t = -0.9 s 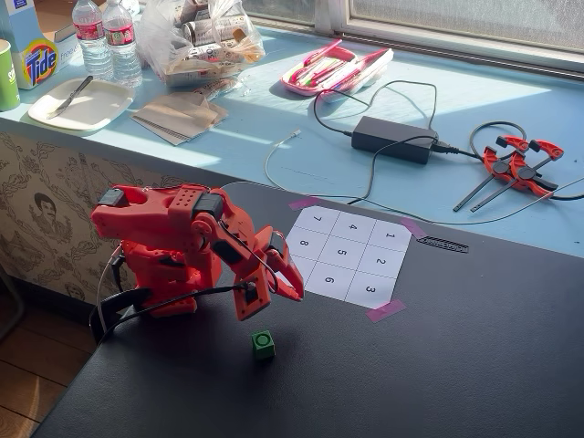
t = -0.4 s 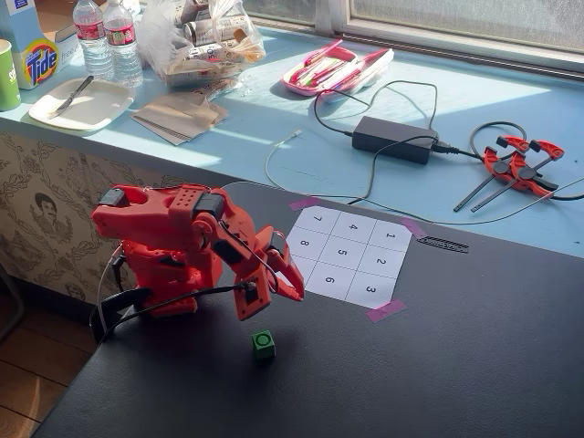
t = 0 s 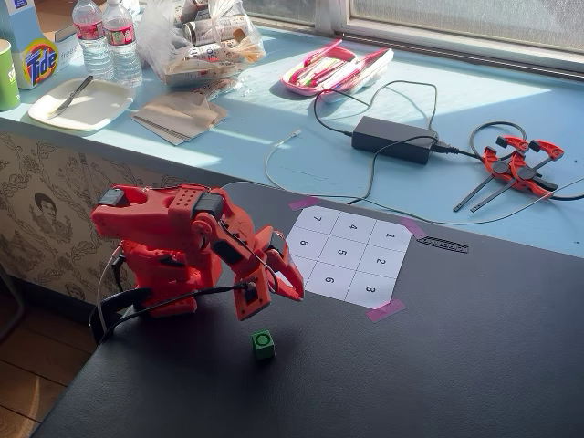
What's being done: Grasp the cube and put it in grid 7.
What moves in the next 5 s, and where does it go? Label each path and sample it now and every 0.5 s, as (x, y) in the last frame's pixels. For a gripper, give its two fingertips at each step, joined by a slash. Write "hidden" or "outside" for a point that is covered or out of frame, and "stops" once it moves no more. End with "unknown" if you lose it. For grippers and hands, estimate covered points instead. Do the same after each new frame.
red robot gripper: (300, 300)/(303, 297) (300, 300)/(303, 297) (300, 300)/(303, 297) (287, 286)/(291, 282) (268, 289)/(274, 285) (251, 323)/(268, 311) (253, 339)/(282, 320) (250, 346)/(281, 329) (249, 350)/(273, 337) (249, 353)/(267, 343) (267, 309)/(281, 299)

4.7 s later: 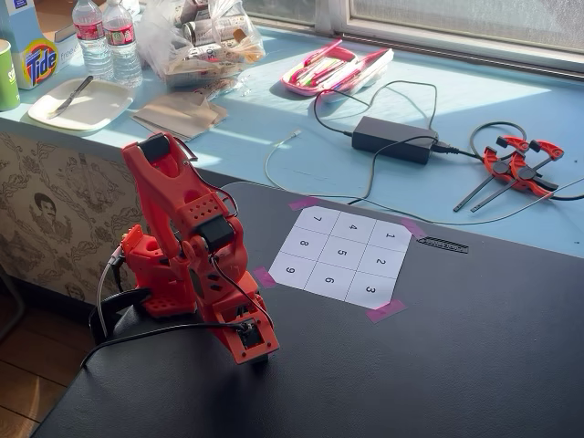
green cube: hidden hidden (313, 191) (311, 204) (318, 210) (317, 215) stops
red robot gripper: (248, 354)/(266, 345) (279, 279)/(291, 268) (309, 204)/(317, 191) (310, 212)/(313, 200) (318, 216)/(319, 204) (316, 221)/(318, 209) (302, 255)/(305, 246) (288, 288)/(292, 283) (277, 313)/(280, 310) (271, 323)/(275, 319) (271, 325)/(275, 321)

